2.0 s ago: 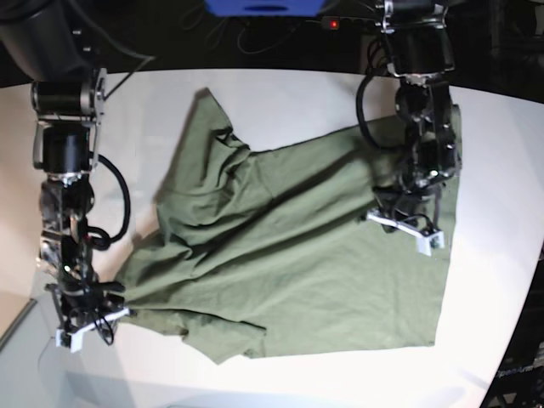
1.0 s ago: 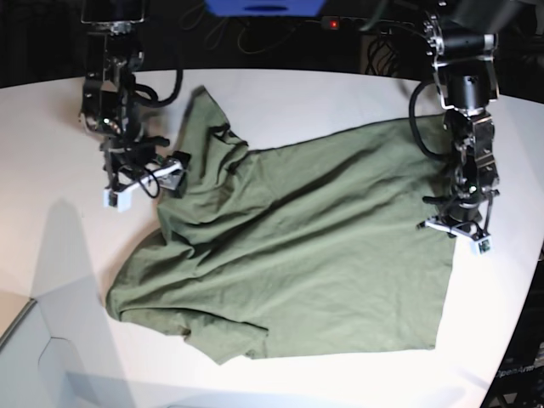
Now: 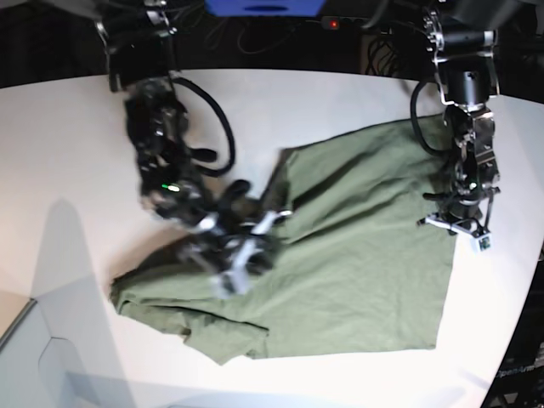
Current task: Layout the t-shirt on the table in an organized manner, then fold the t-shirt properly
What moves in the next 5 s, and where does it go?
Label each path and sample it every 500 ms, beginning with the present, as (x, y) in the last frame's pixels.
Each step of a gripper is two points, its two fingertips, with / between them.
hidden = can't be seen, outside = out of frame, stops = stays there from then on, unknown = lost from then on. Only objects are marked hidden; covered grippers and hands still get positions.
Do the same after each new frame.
green t-shirt: (323, 257) (328, 258) (333, 259) (333, 259) (333, 259) (335, 259) (337, 259) (338, 259) (338, 259) (344, 258) (354, 256)
robot's left gripper: (448, 234)/(448, 234) (449, 224)/(449, 224) (445, 224)/(445, 224) (447, 224)/(446, 224) (447, 218)/(447, 218) (449, 207)/(449, 208) (450, 200)/(450, 200) (450, 200)/(450, 200) (450, 200)/(449, 200) (450, 198)/(450, 198) (450, 195)/(450, 195)
robot's right gripper: (268, 268)/(267, 268) (334, 258)/(317, 271) (307, 253)/(271, 268) (314, 208)/(279, 222) (307, 216)/(295, 221) (322, 289)/(321, 290) (346, 373)/(345, 374) (360, 365)/(329, 382) (254, 260)/(229, 271) (235, 307)/(233, 308) (253, 400)/(245, 403)

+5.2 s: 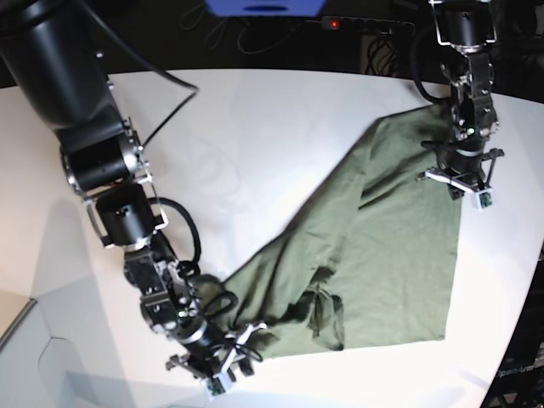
green t-shirt: (357, 255) (355, 255) (364, 251) (380, 246) (392, 242) (399, 240) (401, 238) (401, 238) (382, 238) (357, 238) (375, 231)
robot's left gripper: (450, 195)/(450, 195) (450, 195)/(450, 195) (454, 196)/(453, 196) (518, 208)/(518, 208) (482, 220)/(482, 220) (485, 182)/(485, 182) (492, 172)/(492, 172) (493, 172)/(493, 172) (499, 183)/(499, 183) (481, 220)/(481, 220) (354, 195)/(354, 195)
robot's right gripper: (251, 377)/(237, 383) (247, 338)/(226, 346) (279, 276)/(250, 287) (272, 262)/(241, 276) (312, 260)/(280, 274) (324, 271)/(293, 283) (324, 287)/(294, 297) (321, 282)/(291, 291) (250, 263)/(221, 272) (258, 269)/(227, 282) (202, 276)/(170, 282)

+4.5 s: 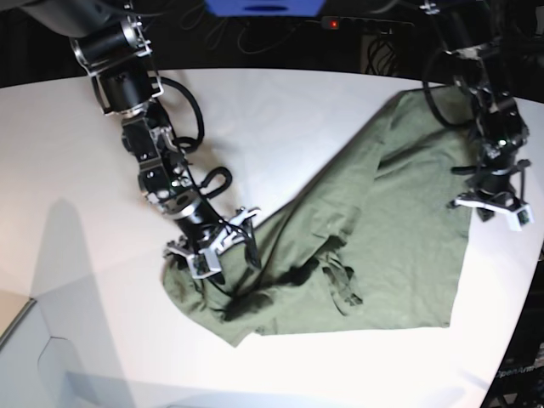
green t-shirt: (357, 238) (375, 231) (393, 224) (402, 219) (399, 219) (395, 219) (393, 219) (391, 218) (380, 216) (362, 208) (358, 205)
robot's left gripper: (481, 220)/(481, 220) (354, 195)/(354, 195) (399, 178)/(399, 178) (418, 162)/(418, 162) (424, 161)/(424, 161) (424, 162)/(424, 162) (423, 163)/(423, 163) (427, 195)/(427, 195) (447, 195)/(447, 195) (458, 210)/(458, 210) (460, 253)/(460, 253)
robot's right gripper: (258, 269)/(227, 282) (202, 276)/(170, 282) (213, 277)/(181, 284) (323, 250)/(291, 266) (331, 252)/(301, 265) (325, 265)/(315, 270) (296, 302)/(294, 302) (227, 320)/(225, 321) (182, 269)/(180, 270) (147, 202)/(145, 203) (183, 124)/(181, 124)

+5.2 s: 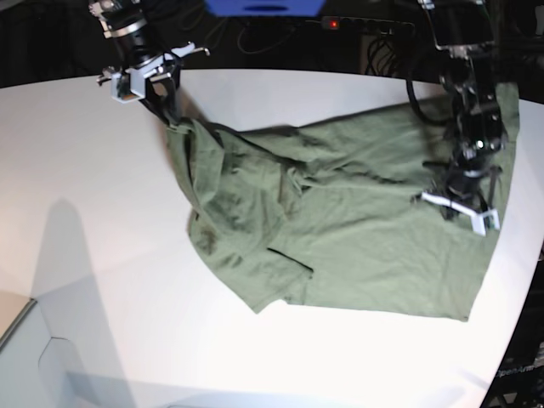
green t-shirt: (357, 204) (357, 204) (357, 204) (357, 204) (357, 204) (348, 198) (344, 195) (343, 194) (343, 194) (339, 195) (326, 199)
robot's left gripper: (445, 223)/(445, 223) (433, 155)/(433, 155) (437, 120)/(437, 121) (438, 124)/(438, 124) (440, 135)/(440, 135) (439, 131)/(439, 131) (442, 139)/(432, 143) (430, 158)/(412, 167) (440, 158)/(440, 158) stops
robot's right gripper: (180, 121)/(174, 123) (162, 130)/(127, 136) (215, 203)/(182, 221) (232, 222)/(203, 240) (217, 225)/(216, 225) (170, 189)/(169, 189) (200, 90)/(193, 94) (170, 125)/(139, 141) (192, 273)/(184, 276) (237, 263)/(236, 263) (137, 286)/(137, 286)

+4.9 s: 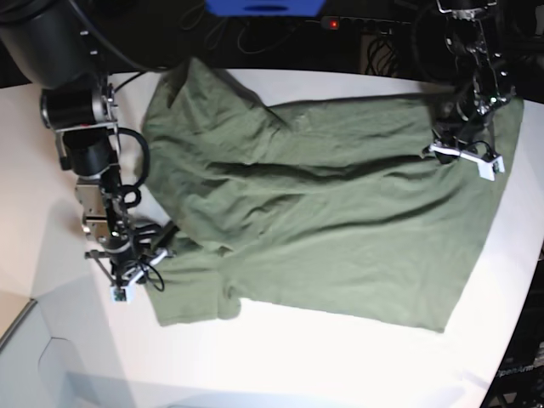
green t-shirt: (326, 199) (323, 199) (327, 202) (360, 204) (361, 196) (363, 193) (366, 189) (372, 189) (368, 188) (355, 187) (355, 187)
robot's left gripper: (438, 159)/(438, 159) (437, 214)/(437, 214) (410, 246)/(410, 246) (450, 222)/(450, 223) (434, 231)/(434, 231) (445, 215)/(445, 215) (470, 195)/(470, 195) (484, 185)/(484, 185) (481, 185)/(481, 185) (457, 204)/(457, 204) (458, 201)/(458, 201)
robot's right gripper: (145, 282)/(144, 282) (144, 306)/(143, 306) (169, 228)/(168, 228) (210, 154)/(209, 155) (276, 68)/(275, 68) (235, 162)/(234, 163) (224, 233)/(224, 234) (237, 245)/(236, 245) (195, 276)/(195, 276) (149, 326)/(148, 326) (176, 253)/(170, 254)

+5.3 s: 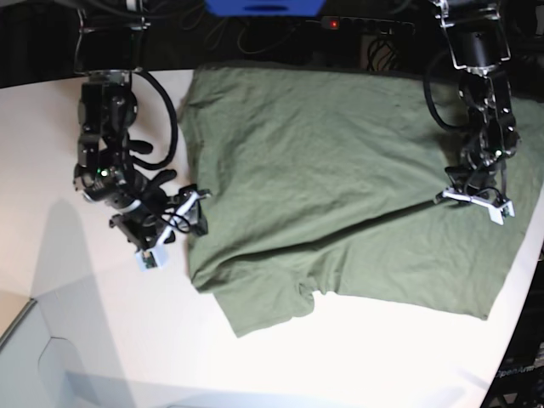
robot's left gripper: (458, 204)/(458, 205) (458, 204)/(458, 205) (458, 204)/(458, 204) (457, 204)/(457, 204) (463, 205)/(463, 205) (502, 212)/(502, 212) (465, 209)/(465, 209) (468, 211)/(468, 211) (467, 211)/(467, 211) (467, 211)/(467, 212) (472, 210)/(472, 210)
robot's right gripper: (203, 232)/(176, 239) (208, 203)/(190, 207) (243, 205)/(241, 206) (268, 202)/(255, 221) (222, 224)/(203, 238) (222, 205)/(204, 219) (201, 176)/(199, 177) (210, 144)/(209, 145) (170, 103)/(168, 105) (153, 150)/(151, 152) (161, 203)/(147, 212)

